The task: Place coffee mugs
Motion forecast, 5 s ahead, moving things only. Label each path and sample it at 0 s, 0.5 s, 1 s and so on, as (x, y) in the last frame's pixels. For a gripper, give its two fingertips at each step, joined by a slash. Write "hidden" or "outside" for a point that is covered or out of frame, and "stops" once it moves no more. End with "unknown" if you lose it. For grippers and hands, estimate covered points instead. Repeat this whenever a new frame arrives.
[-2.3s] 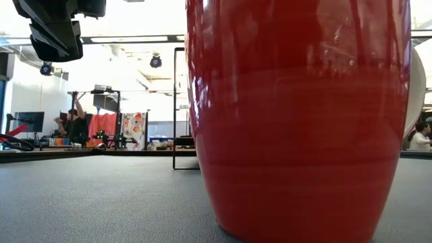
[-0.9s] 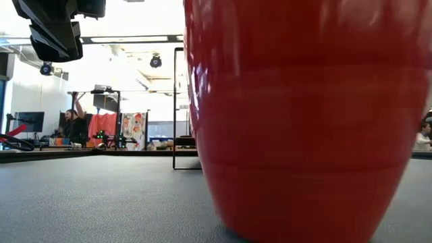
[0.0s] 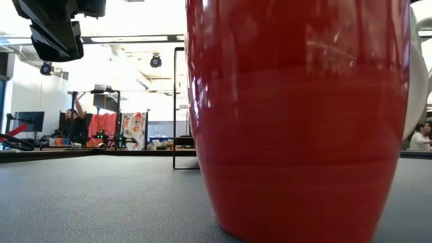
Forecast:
robot's right gripper: (378, 61)/(378, 61) (365, 35)/(365, 35) (338, 52)/(338, 52) (312, 57)/(312, 57) (283, 72)/(283, 72) (279, 83)/(279, 83) (279, 83)/(279, 83) (280, 84)/(280, 84) (284, 91)/(284, 91) stops

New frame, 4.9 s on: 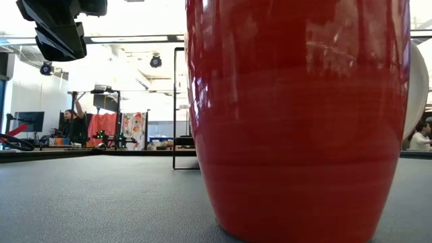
robot's left gripper: (80, 56)/(80, 53) (81, 56)/(80, 53) (81, 56)/(80, 53) (81, 56)/(80, 53) (81, 56)/(80, 53) (91, 44)/(90, 41) (91, 27)/(91, 23) (123, 11)/(123, 5) outside (171, 15)/(173, 9) (194, 22)/(199, 6)
robot's right gripper: (281, 91)/(281, 91) (280, 91)/(281, 91) (280, 91)/(281, 92) (279, 90)/(283, 92) (278, 74)/(282, 76) (289, 62)/(293, 64) (304, 44)/(308, 47) (332, 22)/(334, 28) (354, 7)/(356, 13) (360, 25)/(362, 32) (374, 20)/(374, 28)

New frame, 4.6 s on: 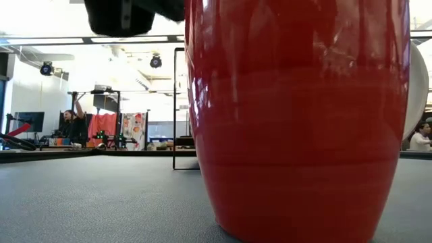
red mug with white handle: (300, 108) (300, 108) (300, 108) (282, 103) (232, 83) (148, 79) (121, 95) (126, 116) (129, 122) (134, 123) (137, 122)
robot's left gripper: (182, 16)/(184, 9) (196, 23)/outside (216, 54)/(236, 21) (213, 88)/(230, 66) (193, 82)/(193, 81) (115, 67)/(116, 67) (119, 88)/(119, 88) (120, 107)/(120, 107) (123, 112)/(123, 112) (123, 116)/(124, 115) (123, 116)/(124, 115)
robot's right gripper: (361, 26)/(363, 33) (376, 19)/(377, 27) (387, 33)/(385, 40) (404, 76)/(403, 79) (405, 71)/(403, 73) (372, 66)/(371, 69) (360, 95)/(361, 98) (356, 115)/(358, 118) (365, 138)/(367, 141) (371, 141)/(371, 143) (374, 146)/(374, 148)

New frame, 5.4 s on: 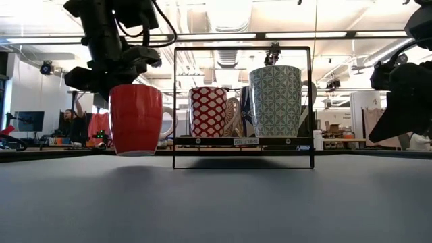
red mug with white handle: (138, 120) (138, 125) (132, 127) (128, 132) (122, 133) (118, 134) (117, 134) (117, 134) (117, 134) (126, 131) (134, 128)
robot's left gripper: (124, 115)/(124, 115) (121, 115)/(121, 115) (114, 116)/(115, 116) (112, 117)/(114, 117) (106, 118)/(112, 118) (104, 110)/(109, 110) (119, 84)/(121, 83) (113, 94)/(108, 92) (109, 108)/(100, 107) (104, 131)/(102, 131) (145, 120)/(146, 120)

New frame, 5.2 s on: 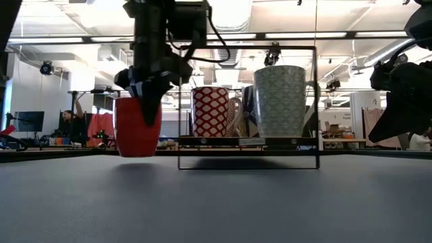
red mug with white handle: (138, 127) (133, 132) (135, 133) (135, 133) (135, 133) (137, 133) (143, 132) (146, 132) stops
robot's left gripper: (147, 125)/(147, 125) (145, 127)/(146, 127) (144, 113)/(150, 111) (127, 88)/(133, 86) (118, 104)/(125, 104) (119, 123)/(123, 123) (125, 123)/(126, 123) (128, 118)/(128, 118) (130, 120)/(134, 120) (130, 116)/(139, 115) (130, 98)/(134, 95)

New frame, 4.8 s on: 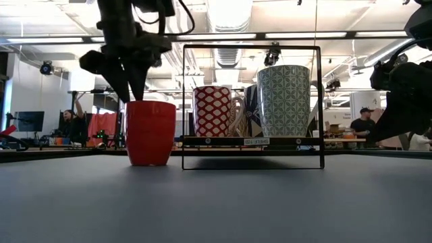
red mug with white handle: (150, 132) (150, 132) (150, 132) (148, 131) (151, 122) (169, 103) (183, 95) (188, 97) (193, 99) (196, 100) (199, 101)
robot's left gripper: (128, 104)/(138, 102) (133, 95)/(125, 93) (134, 100)/(121, 101) (131, 120)/(118, 120) (127, 120)/(126, 120) (156, 83)/(155, 83) (170, 86)/(170, 86) (180, 84)/(180, 83) (181, 88)/(180, 88) (184, 91)/(183, 91) (187, 91)/(186, 90)

